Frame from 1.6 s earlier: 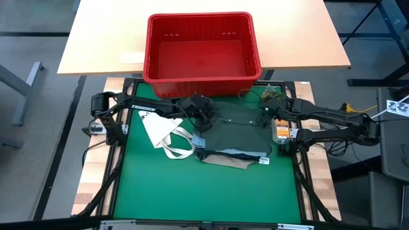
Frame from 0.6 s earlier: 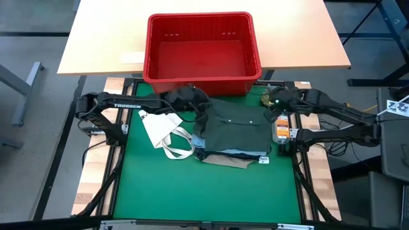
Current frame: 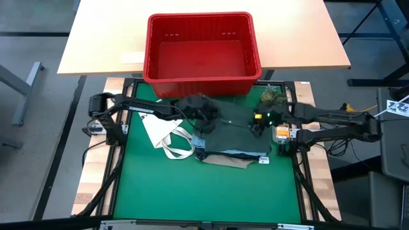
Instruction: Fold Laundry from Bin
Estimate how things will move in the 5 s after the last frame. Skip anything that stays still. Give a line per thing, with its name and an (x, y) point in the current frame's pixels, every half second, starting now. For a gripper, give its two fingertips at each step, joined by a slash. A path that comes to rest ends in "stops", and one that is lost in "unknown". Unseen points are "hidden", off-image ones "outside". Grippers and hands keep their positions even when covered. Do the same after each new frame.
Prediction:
stack of folded clothes: (232, 133) (232, 134) (231, 134) (231, 134) (231, 134) (231, 134) (231, 134) (232, 138) (227, 149) (222, 162) (215, 167)
left gripper: (212, 131)/(212, 123) (210, 132)/(211, 124) (209, 132)/(209, 124) (204, 130)/(204, 121) (206, 151)/(208, 142) (208, 172)/(211, 163) (207, 174)/(211, 166) (203, 170)/(207, 162) (198, 167)/(202, 159) (193, 165)/(197, 157) (190, 165)/(193, 157)
right gripper: (253, 132)/(253, 123) (252, 135)/(252, 126) (252, 137)/(252, 128) (251, 132)/(251, 123) (246, 123)/(247, 114) (242, 114)/(244, 105) (244, 119)/(245, 112) (250, 129)/(250, 124) (248, 146)/(248, 141) (244, 164)/(243, 160) (242, 177)/(238, 167)

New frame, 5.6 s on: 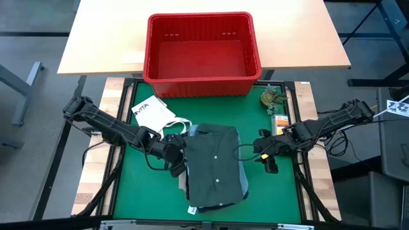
stack of folded clothes: (215, 167) (215, 167) (215, 167) (214, 167) (206, 170) (204, 171) (203, 171) (201, 172) (195, 175) stops
left gripper: (189, 167)/(192, 158) (197, 170)/(201, 162) (204, 173)/(207, 165) (200, 172)/(204, 163) (195, 170)/(199, 162) (194, 170)/(198, 162) stops
right gripper: (256, 165)/(252, 153) (249, 165)/(246, 154) (242, 166)/(239, 155) (232, 168)/(229, 157) (225, 170)/(223, 159) (228, 168)/(226, 156) (224, 168)/(221, 157) (217, 170)/(215, 158) (212, 172)/(209, 160) (210, 172)/(208, 162) (209, 169)/(207, 159)

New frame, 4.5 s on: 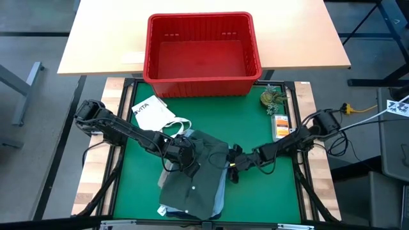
left gripper: (195, 169)/(199, 162) (192, 168)/(197, 160) (189, 167)/(194, 158) (186, 166)/(192, 157) (173, 175)/(179, 165) (171, 174)/(178, 165) (177, 178)/(182, 168) (175, 177)/(181, 167) (171, 171)/(175, 162) (171, 168)/(174, 159) (174, 168)/(176, 159)
right gripper: (210, 172)/(208, 162) (209, 169)/(207, 159) (209, 166)/(206, 157) (208, 163)/(206, 154) stops

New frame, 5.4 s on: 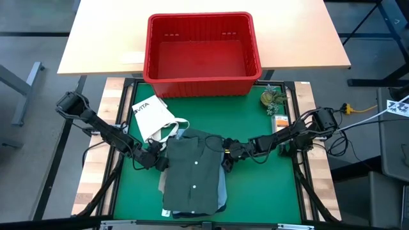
stack of folded clothes: (194, 173) (193, 173) (191, 174) (192, 174) (194, 173) (195, 169) (196, 165) (197, 165) stops
left gripper: (176, 168)/(178, 159) (180, 166)/(182, 158) (183, 166)/(185, 158) (186, 166)/(187, 159) (189, 165)/(190, 160) (191, 161)/(191, 158) stops
right gripper: (206, 162)/(204, 153) (204, 163)/(202, 154) (201, 163)/(199, 155) (201, 162)/(199, 156) (201, 160)/(200, 156) (200, 154)/(199, 151) (199, 148)/(198, 146) (199, 147)/(198, 145) (201, 144)/(201, 141) (205, 143)/(204, 140) (204, 150)/(203, 147)

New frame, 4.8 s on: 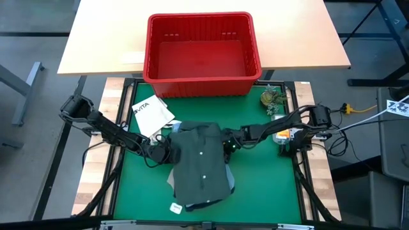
stack of folded clothes: (201, 165) (197, 167) (197, 167) (197, 167) (198, 166) (201, 163) (201, 157) (201, 151) (201, 153) stops
left gripper: (193, 158)/(194, 156) (192, 159)/(192, 157) (192, 159)/(192, 157) (192, 159)/(193, 157) (193, 159)/(193, 157) (194, 157)/(195, 155) (194, 151)/(194, 149) (195, 147)/(196, 144) stops
right gripper: (205, 148)/(204, 145) (202, 153)/(201, 151) (201, 152)/(201, 149) (201, 150)/(200, 148) (201, 147)/(200, 145) (204, 142)/(203, 140) (206, 137)/(205, 135) (203, 131)/(203, 128) (204, 132)/(204, 130) stops

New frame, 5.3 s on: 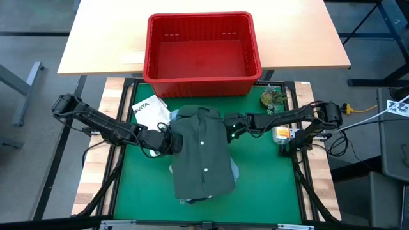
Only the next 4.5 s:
stack of folded clothes: (203, 153) (205, 144) (203, 132) (201, 121) (200, 110) (198, 102) (197, 95) (196, 91) (197, 87) (199, 85)
left gripper: (196, 146)/(197, 143) (198, 136)/(199, 133) (195, 123)/(195, 120) (191, 112)/(191, 110) (188, 103)/(187, 100) (186, 96)/(186, 93) (185, 89)/(184, 86) (185, 85)/(184, 83) (186, 79)/(185, 77) (187, 76)/(187, 73)
right gripper: (208, 132)/(207, 129) (208, 123)/(208, 121) (206, 109)/(206, 106) (206, 97)/(206, 94) (206, 86)/(206, 84) (205, 80)/(205, 77) (205, 74)/(205, 71) (204, 70)/(204, 68) (204, 65)/(204, 62) (205, 63)/(205, 60)

